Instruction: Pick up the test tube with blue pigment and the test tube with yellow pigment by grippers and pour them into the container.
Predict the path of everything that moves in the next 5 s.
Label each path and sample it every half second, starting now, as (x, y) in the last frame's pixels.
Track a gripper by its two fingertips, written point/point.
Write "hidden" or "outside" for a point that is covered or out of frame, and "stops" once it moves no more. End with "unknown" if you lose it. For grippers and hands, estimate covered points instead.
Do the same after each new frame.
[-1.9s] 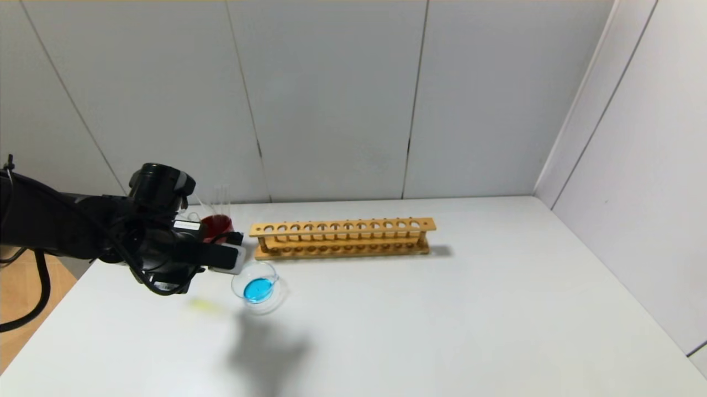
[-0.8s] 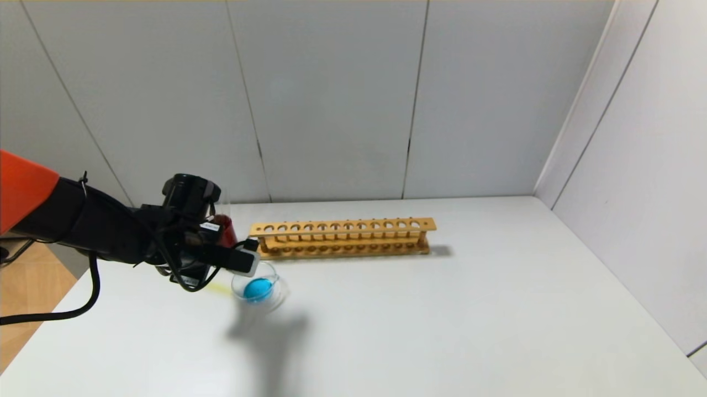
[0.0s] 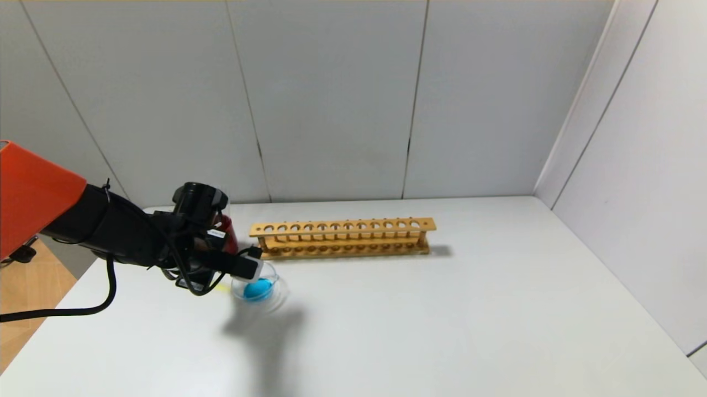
test tube with yellow pigment: (226, 260) (227, 259) (228, 257) (229, 255) (231, 254) (232, 253) (234, 252) stops
robot's left gripper: (222, 260)/(219, 268) (221, 256)/(217, 263) (224, 254)/(220, 261) (225, 253)/(222, 261) (227, 251)/(223, 258) (229, 251)/(226, 258) (231, 246)/(227, 253) (231, 242)/(226, 249) (233, 240)/(229, 247) (230, 238)/(226, 245) (228, 235)/(222, 242)

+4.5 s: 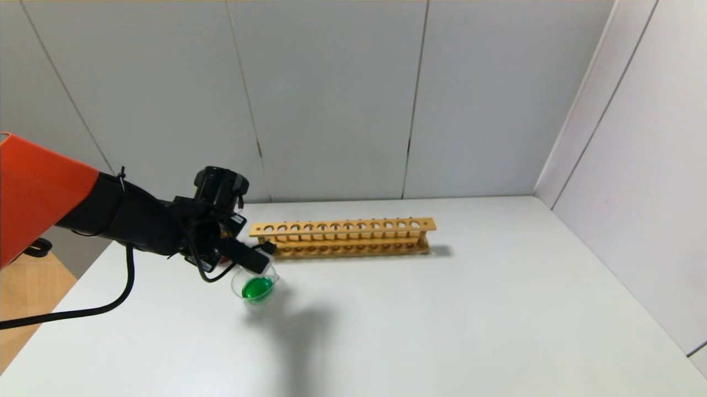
test tube with yellow pigment: (237, 248) (239, 250) (240, 253) (241, 255) (241, 255) (242, 256) (244, 256) (254, 233) (262, 203) (260, 169) (246, 157)
robot's left gripper: (230, 238)/(226, 245) (227, 235)/(222, 241) (229, 239)/(224, 245) (228, 240)/(222, 246) (224, 240)/(218, 246) (225, 237)/(219, 243) (226, 236)/(219, 241) (230, 227)/(224, 233) (247, 183)/(244, 192) (265, 166)/(271, 172) (251, 149)/(259, 150)

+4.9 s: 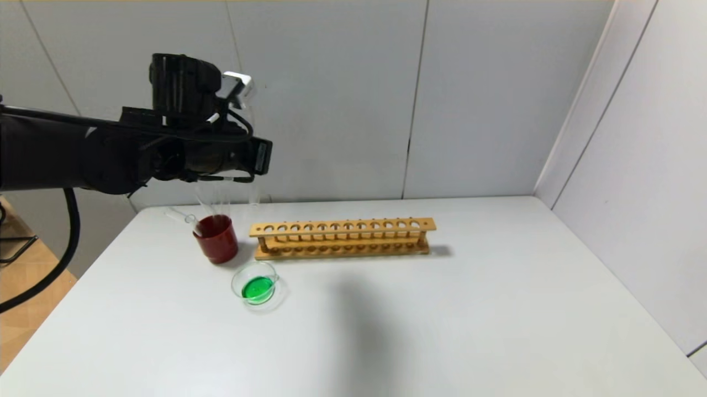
test tube with yellow pigment: (250, 156) (236, 163) (220, 170) (202, 179) (196, 187) (198, 197) (205, 201) (212, 208) (217, 217) stops
robot's left gripper: (258, 148)/(266, 150) (241, 152)/(249, 153) (223, 157)/(231, 158) (205, 171)/(212, 171) (200, 179)/(207, 179) (205, 185)/(212, 185) (210, 189)/(217, 190) (208, 190)/(220, 191) (195, 182)/(235, 185) (159, 142)/(211, 145) (12, 116)/(95, 119)

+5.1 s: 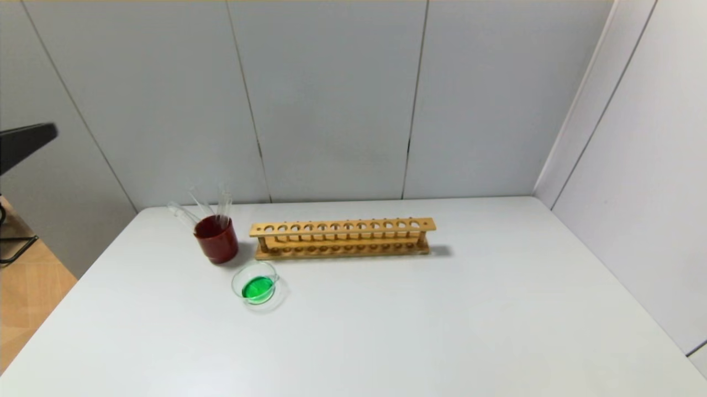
robot's left gripper: outside/(31, 134) outside outside outside stops

